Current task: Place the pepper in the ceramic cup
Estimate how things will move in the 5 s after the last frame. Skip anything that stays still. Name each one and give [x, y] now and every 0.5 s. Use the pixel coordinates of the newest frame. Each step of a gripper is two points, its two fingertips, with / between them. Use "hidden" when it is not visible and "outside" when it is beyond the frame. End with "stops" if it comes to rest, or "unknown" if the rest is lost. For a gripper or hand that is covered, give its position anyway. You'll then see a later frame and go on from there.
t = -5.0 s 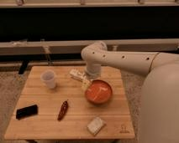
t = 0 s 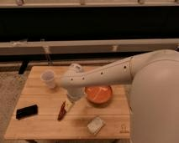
robot gripper: [66, 111]/[69, 110] [66, 111]/[69, 110] [66, 112]/[68, 110] [65, 112]/[68, 111] [65, 113]/[68, 111] [65, 113]/[67, 111] [64, 113]/[67, 112] [64, 114]/[67, 112] [64, 114]/[67, 113] stops

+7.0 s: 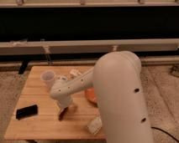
dark red chili pepper: [64, 111] [66, 106] [64, 101] [62, 97] [61, 91] [60, 82] [56, 75] [50, 71] [44, 69] [42, 69] [42, 71]
robot gripper: [59, 114]/[74, 109] [63, 113]/[70, 109] [62, 108]/[68, 104] [61, 103]/[66, 99] [59, 97]/[64, 94] [59, 87]/[64, 84] [55, 79]/[60, 76] [49, 75]/[53, 72] [43, 72]/[48, 70] [41, 73]/[45, 70] [42, 74]/[46, 71]

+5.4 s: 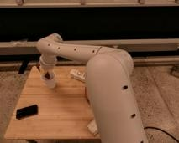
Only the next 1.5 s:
dark red chili pepper: [43, 71] [44, 73] [46, 74] [47, 75]
robot gripper: [43, 75]/[47, 72] [39, 76]/[50, 70] [36, 77]/[54, 68] [34, 78]/[57, 67]

